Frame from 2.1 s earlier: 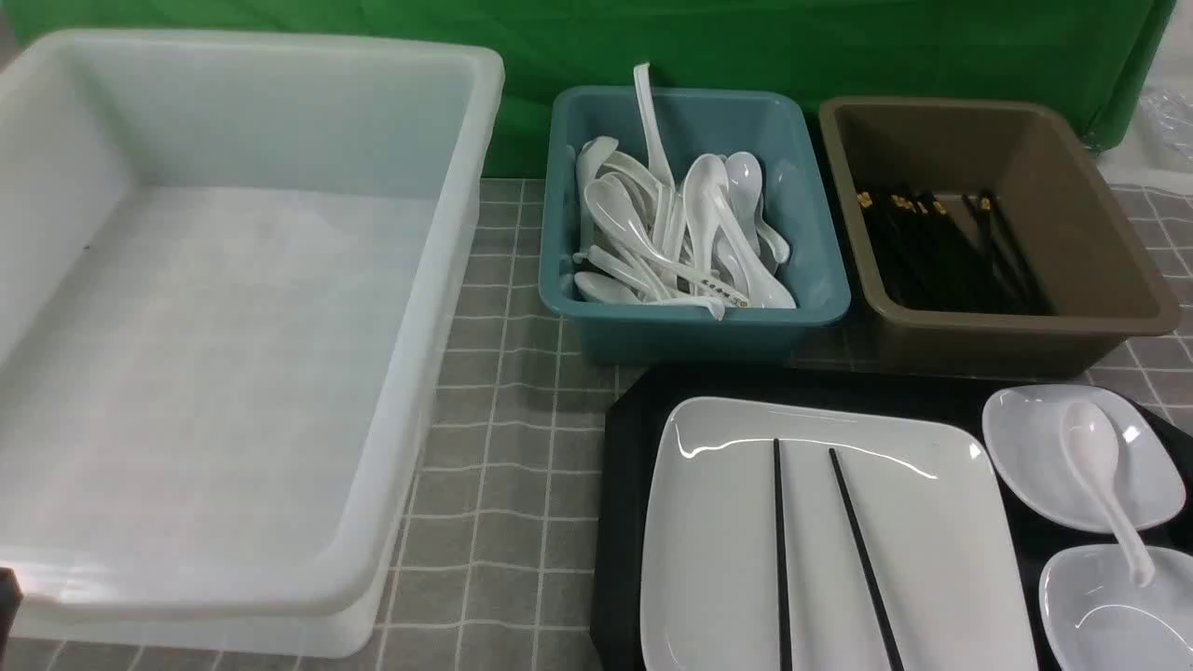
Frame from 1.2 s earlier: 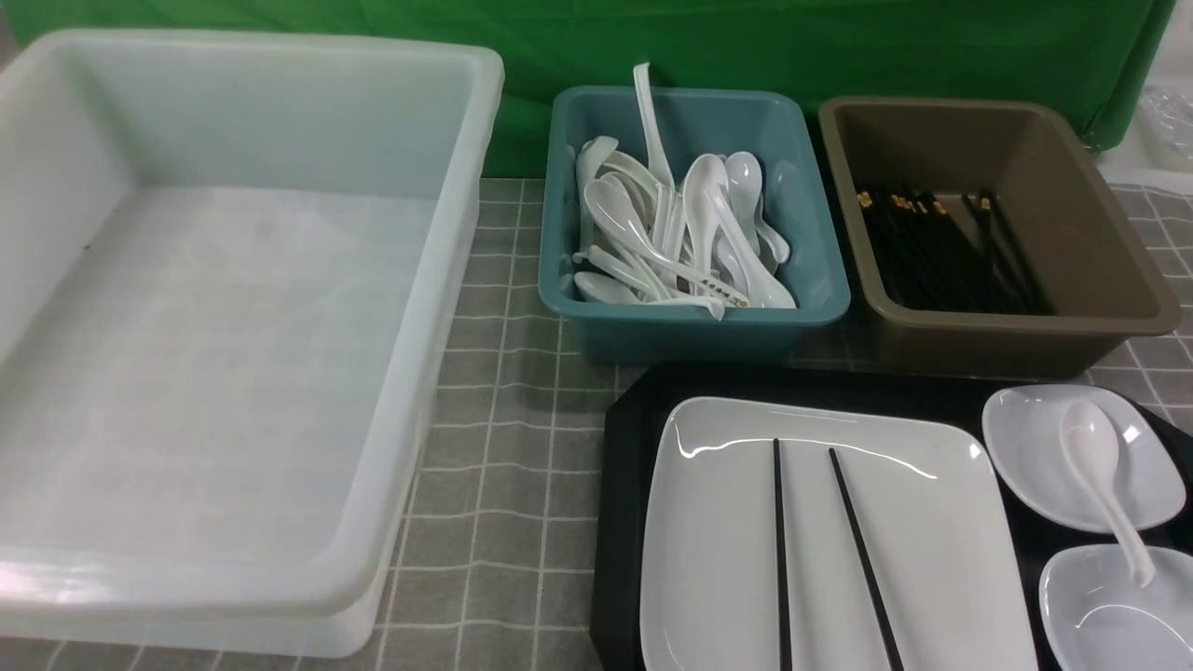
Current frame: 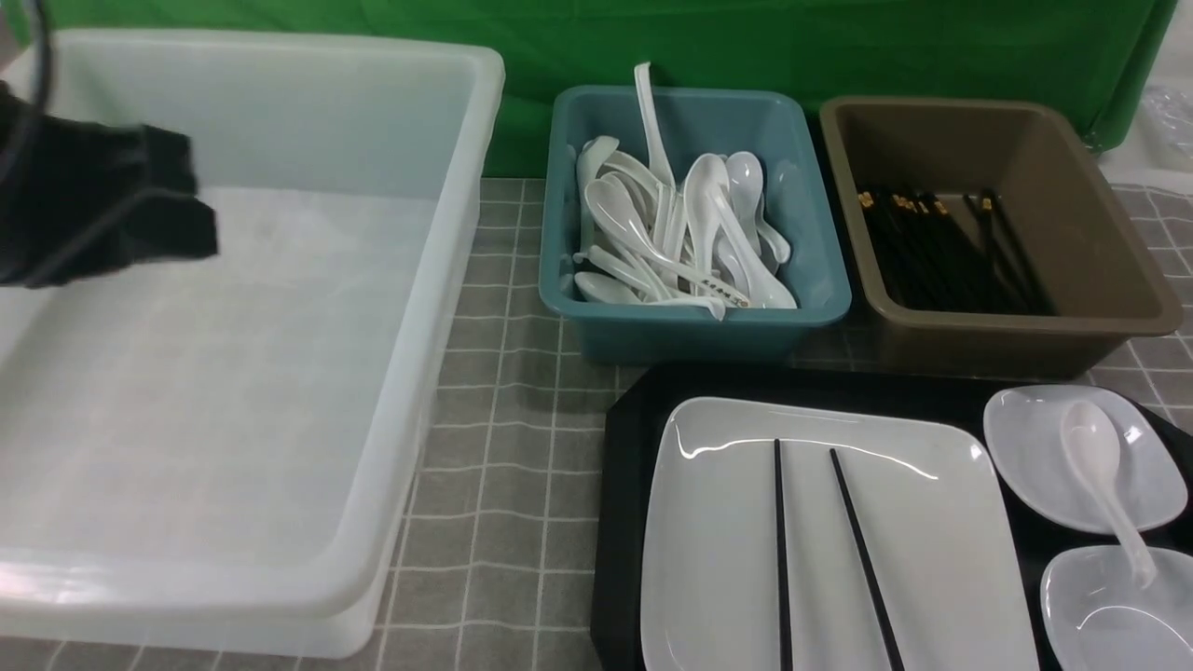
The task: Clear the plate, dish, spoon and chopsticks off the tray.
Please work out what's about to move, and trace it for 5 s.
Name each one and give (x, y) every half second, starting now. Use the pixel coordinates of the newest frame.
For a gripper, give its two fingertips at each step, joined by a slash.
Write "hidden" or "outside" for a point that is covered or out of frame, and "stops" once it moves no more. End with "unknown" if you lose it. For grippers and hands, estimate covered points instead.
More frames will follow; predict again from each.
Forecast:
white soup spoon: (1102, 479) (1102, 479) (1102, 479) (1056, 404) (943, 215) (714, 220) (749, 278) stops
black chopstick: (781, 565) (781, 565) (781, 565) (781, 565) (781, 565) (781, 565) (781, 565) (781, 565) (805, 567) (831, 508) (932, 196)
black chopstick: (867, 567) (867, 567) (867, 567) (867, 567) (867, 567) (867, 567) (867, 567) (867, 567) (867, 567) (840, 513) (941, 205)
robot's left gripper: (209, 228)/(209, 228) (667, 408)/(667, 408) (870, 369)/(870, 369) (869, 390)/(869, 390) (678, 188)/(678, 189) (570, 264)/(571, 264) (550, 265)/(551, 265) (546, 272)/(547, 272) (546, 275)/(546, 275) (549, 277)/(549, 277) (768, 101)/(768, 101)
robot's right gripper: outside (1188, 447)/(1191, 447) (1111, 445)/(1170, 452) (1084, 500)/(1115, 505) (963, 255)/(991, 260) (708, 167)/(759, 174) (856, 322)/(939, 313) (777, 549)/(876, 536) (788, 555)/(866, 543) (795, 550)/(813, 546) (916, 97)/(935, 98)

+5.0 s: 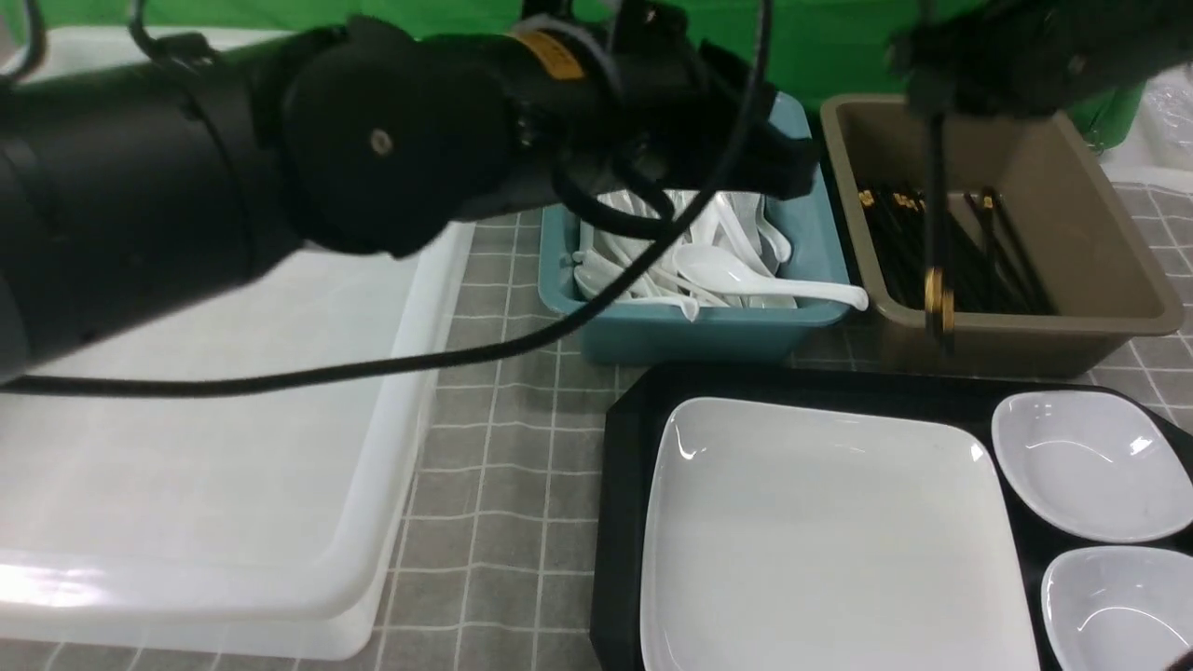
black chopstick: (932, 196) (984, 164) (938, 250) stops
black chopstick: (941, 205) (990, 172) (949, 250) stops
small white dish: (1128, 615) (1128, 615) (1128, 615) (1128, 615) (1129, 615) (1136, 615) (1155, 602) (1006, 410) (614, 241) (272, 460) (190, 488)
robot's left gripper: (768, 101)/(768, 101) (755, 353)/(755, 353) (678, 478)/(678, 478) (692, 377)/(705, 383) (698, 448)/(709, 453) (866, 494)/(866, 494) (906, 431)/(906, 431) (733, 142)/(733, 143) outside outside outside
robot's right gripper: (916, 97)/(935, 98) (978, 116)/(1001, 120) (1075, 184)/(1097, 183) (1141, 443)/(1145, 442) outside/(1190, 668) outside outside (1112, 388)/(1123, 386) (417, 150)/(428, 147) (238, 410)/(258, 393) (368, 329)/(394, 300)

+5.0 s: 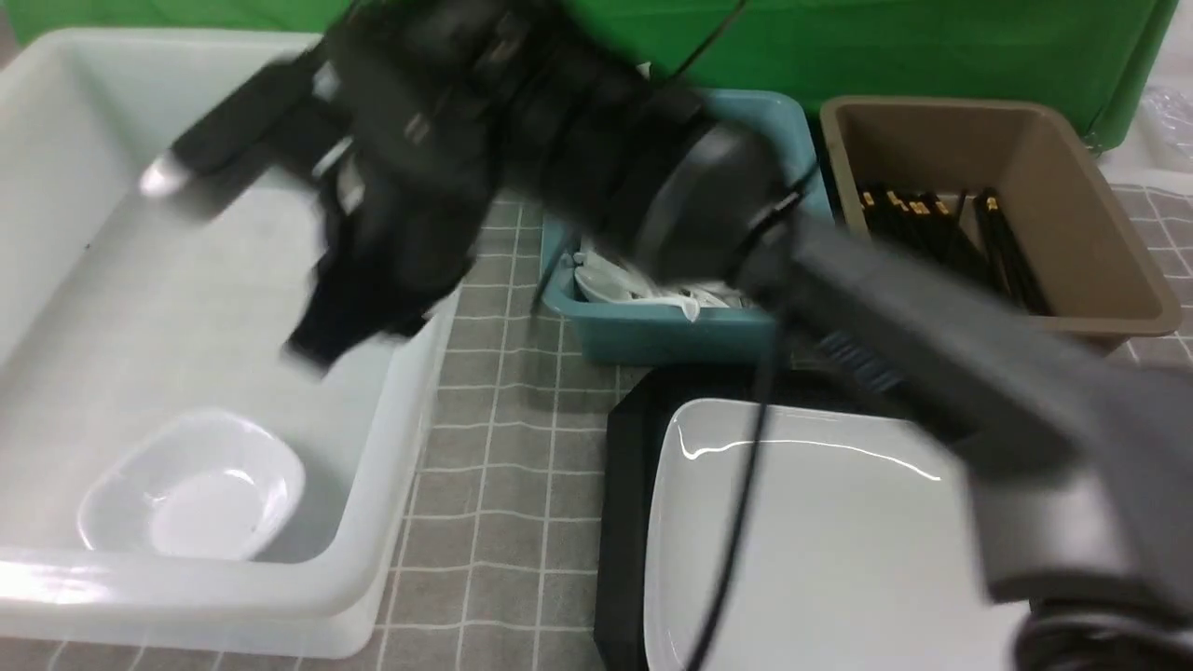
small white dish: hidden (1092, 466) (1092, 466) (1097, 466) (1106, 410) (993, 217) (638, 331) (282, 445) (203, 483) stops
robot's left gripper: outside (241, 237)/(241, 237) (669, 347)/(669, 347) (825, 384)/(825, 385) (816, 394)/(817, 395) (512, 116)/(513, 116) outside outside (24, 241)/(24, 241) (491, 359)/(491, 359) (694, 357)/(694, 357)
robot's right gripper: (368, 329)/(394, 300) (1079, 313)/(1086, 309) (1062, 535)/(1123, 510) (1032, 527)/(1089, 502) (1068, 496)/(1085, 488) (903, 137)/(913, 133) (195, 245)/(205, 237) (163, 464)/(185, 442) (237, 335)/(290, 289) (828, 191)/(831, 190) (992, 410)/(1032, 416)

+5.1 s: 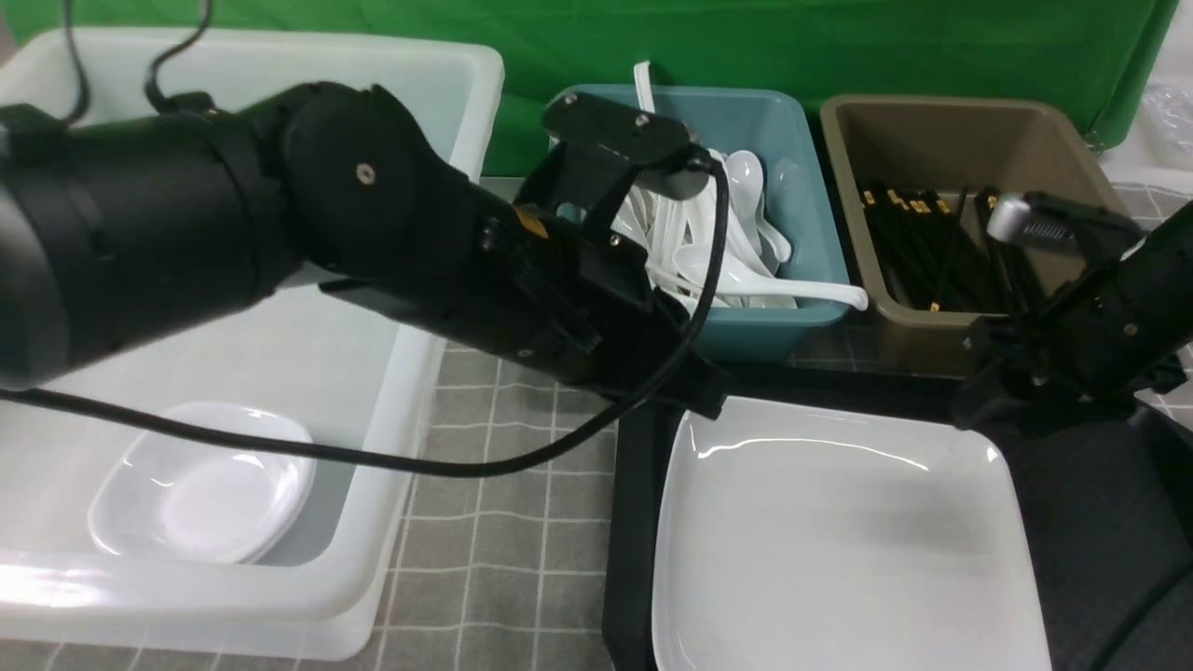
small white dish: (203, 490) (203, 490) (203, 490) (203, 490) (203, 490) (203, 490) (201, 492) (188, 498) (175, 505) stops
small white dish: (203, 483) (203, 483) (203, 483) (203, 483) (203, 483) (203, 483) (201, 484) (188, 492) (175, 499) stops
large white square plate: (844, 552) (844, 552) (874, 533) (849, 317) (445, 98) (283, 125) (222, 204) (233, 252) (243, 301) (250, 330) (250, 330)
robot's left gripper: (699, 372)/(699, 373) (696, 410)/(697, 410) (677, 334)/(677, 334) (481, 236)/(482, 236) (71, 98)/(71, 98) (28, 113)/(28, 113) (31, 125)/(31, 125) (33, 125)/(33, 125) (34, 132)/(34, 132) (157, 124)/(157, 124) (248, 122)/(248, 122)
robot's right gripper: (961, 414)/(1020, 424) (959, 485)/(1000, 488) (1016, 414)/(1029, 414) (1071, 192)/(1078, 193) outside (362, 24)/(369, 24) (362, 108)/(369, 107) (360, 131)/(389, 126) (412, 156)/(438, 147) outside outside

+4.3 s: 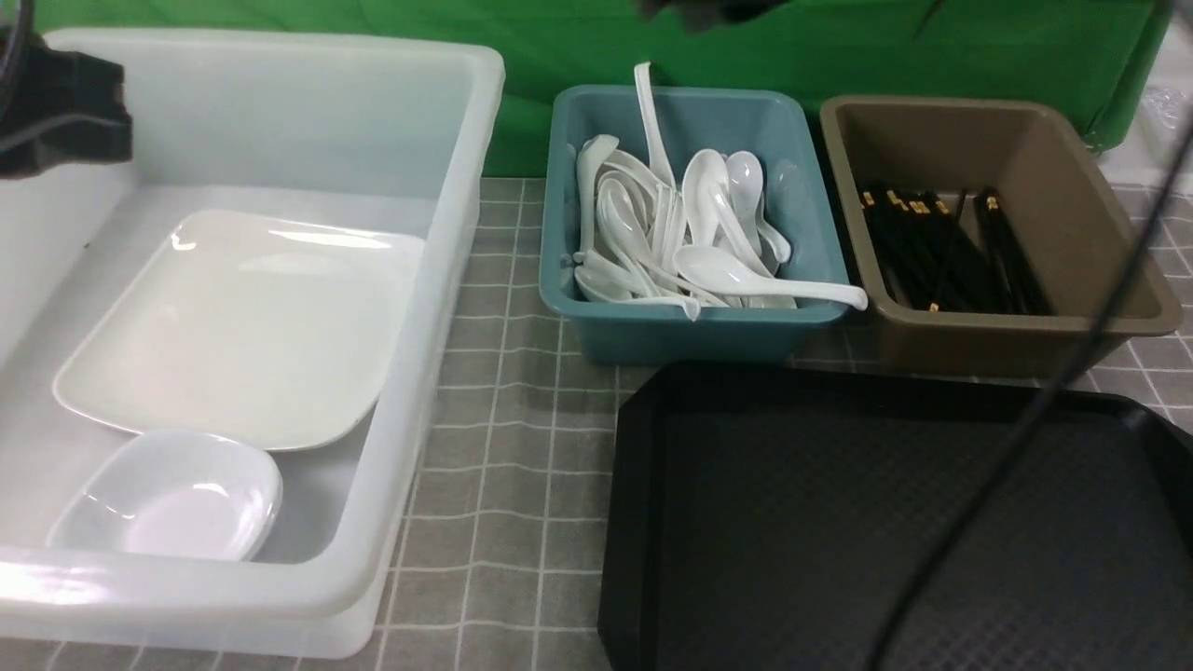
robot's left gripper: (116, 129)/(117, 129) (190, 101)/(191, 101) (151, 232)/(151, 232) (9, 525)/(9, 525) outside outside outside stops
robot's right gripper: (704, 6)/(708, 4) outside outside outside outside outside outside outside outside outside outside

